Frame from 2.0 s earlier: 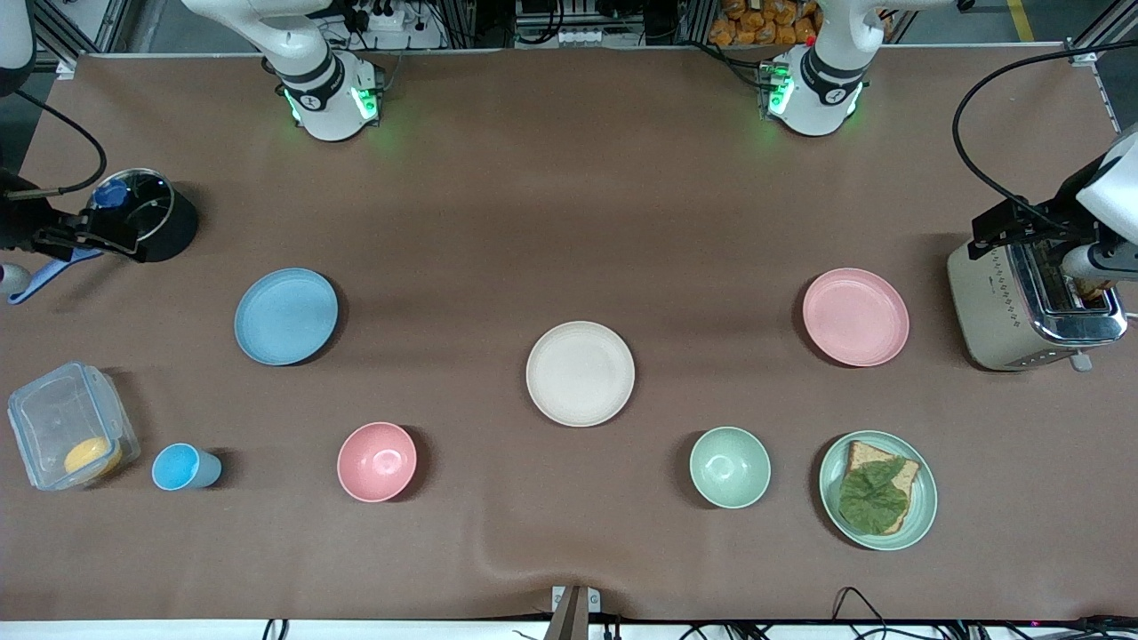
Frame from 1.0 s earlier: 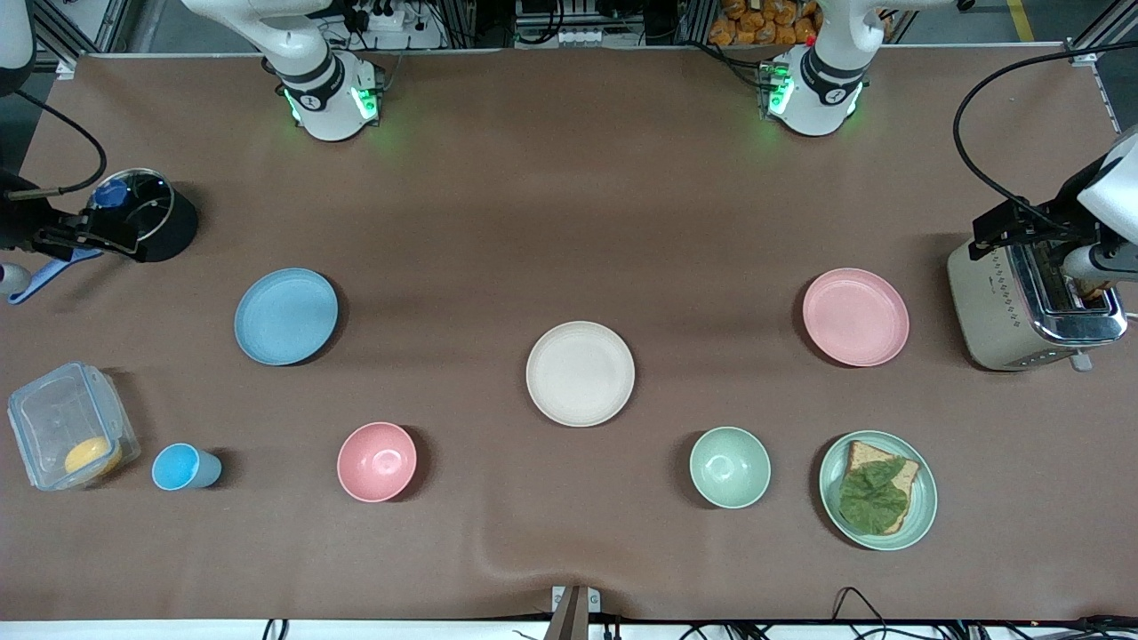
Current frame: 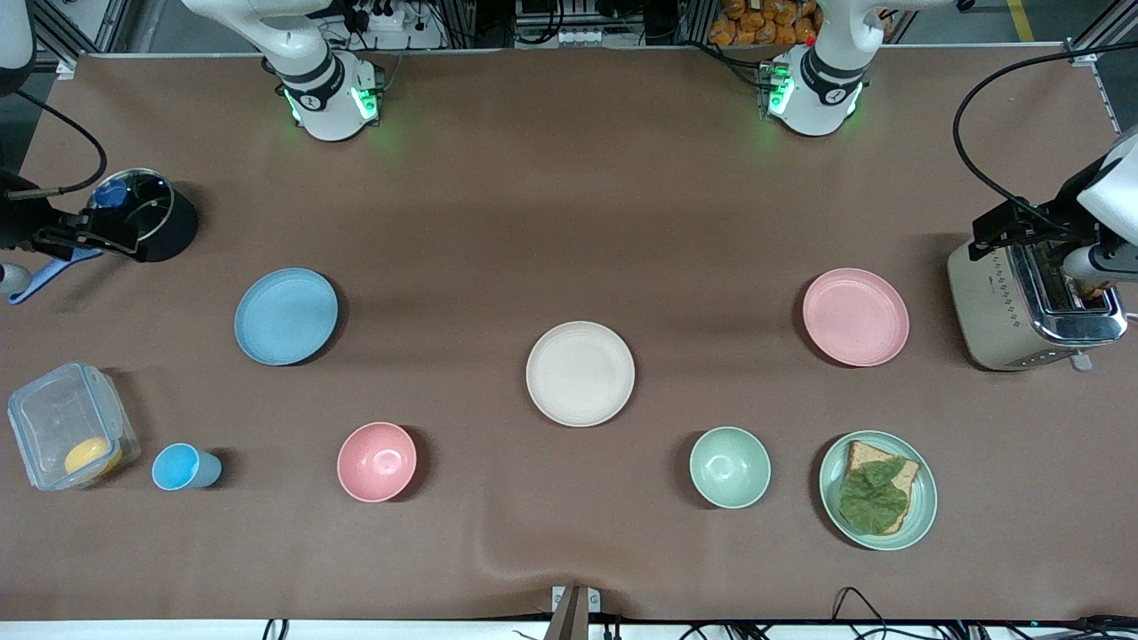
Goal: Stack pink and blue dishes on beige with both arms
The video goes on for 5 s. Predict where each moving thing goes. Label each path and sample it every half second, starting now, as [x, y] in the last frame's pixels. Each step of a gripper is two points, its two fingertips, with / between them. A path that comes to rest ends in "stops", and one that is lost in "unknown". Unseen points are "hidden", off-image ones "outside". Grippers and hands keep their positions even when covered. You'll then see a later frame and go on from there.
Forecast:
pink plate: [855, 316] [855, 316] [855, 316] [855, 316] [855, 316] [855, 316] [853, 317] [850, 322] [863, 337] [901, 330] [945, 318]
robot's left gripper: [973, 255]/[1046, 261] [974, 255]/[1046, 261] [971, 258]/[1043, 263] [942, 293]/[1002, 294] [920, 319]/[966, 317] [890, 326]/[928, 322] [886, 324]/[910, 322] [894, 323]/[895, 323] [912, 329]/[914, 329] [955, 320]/[957, 319] [1003, 306]/[1005, 305]
robot's right gripper: [75, 255]/[142, 256] [75, 255]/[143, 256] [75, 255]/[143, 256] [125, 283]/[186, 284] [139, 323]/[192, 318] [195, 334]/[235, 327] [225, 337]/[259, 330] [242, 334]/[257, 330] [250, 326]/[251, 326] stops

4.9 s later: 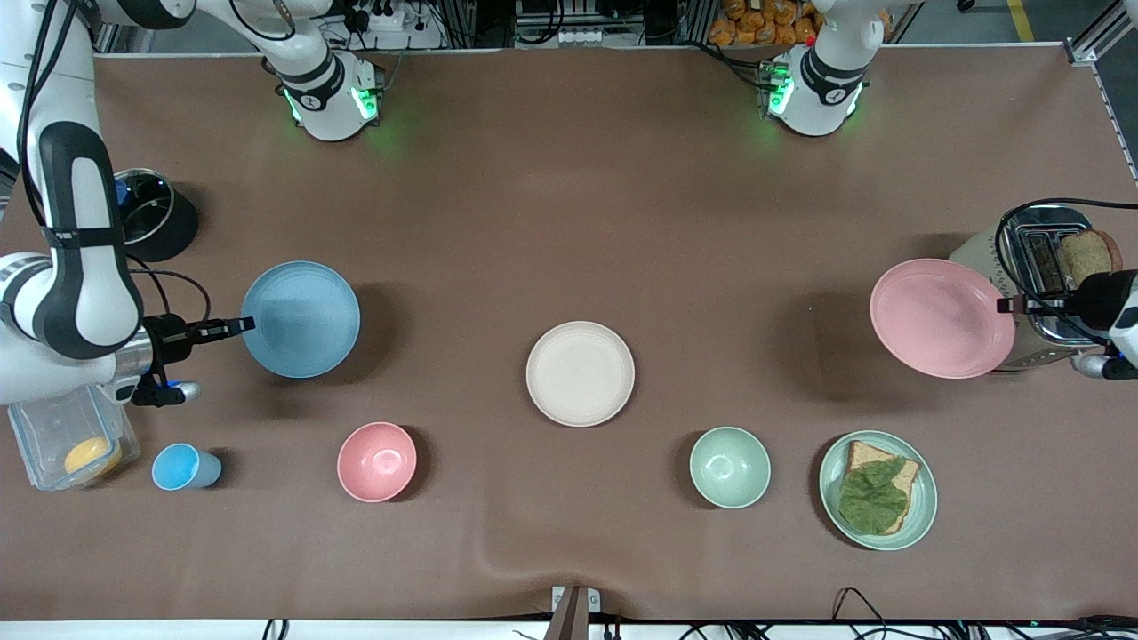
blue plate: [301, 320] [299, 320] [299, 320] [298, 320] [298, 320] [297, 320] [304, 321] [347, 325] [453, 327] [540, 346] [572, 357]
pink plate: [942, 318] [957, 313] [832, 318] [739, 330] [673, 348] [607, 367] [580, 363] stops
robot's left gripper: [999, 306]/[1001, 306] [1026, 300]/[1029, 300] [930, 309]/[932, 310] [749, 325]/[751, 325] [653, 368]/[655, 368] [645, 367]/[647, 367] [628, 354]/[630, 355] [617, 364]/[646, 366] [710, 385]/[764, 395] [831, 388]/[891, 400] [930, 351]/[1002, 358]
robot's right gripper: [250, 322]/[252, 322] [250, 322]/[251, 321] [249, 322]/[251, 322] [248, 322]/[250, 322] [247, 322]/[249, 322] [248, 322]/[250, 322] [249, 322]/[250, 322] [284, 327]/[286, 327] [405, 320]/[407, 320] [491, 339]/[493, 339] [520, 349]/[522, 349]

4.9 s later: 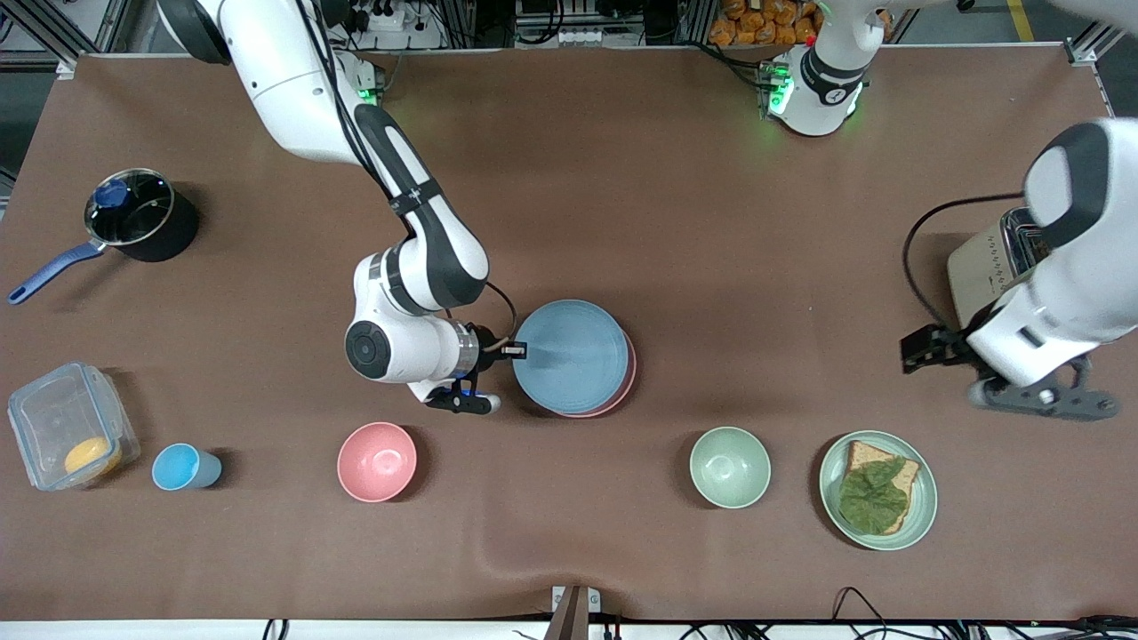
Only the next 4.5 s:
robot's left gripper: [907, 368]/[975, 376] [952, 306]/[1026, 311] [948, 279]/[1020, 280] stops
robot's right gripper: [518, 348]/[520, 348] [525, 354]/[530, 354] [519, 357]/[556, 360] [425, 366]/[472, 367] [257, 362]/[307, 360] [128, 354]/[187, 349] [118, 310]/[181, 310] [88, 268]/[157, 266] stops

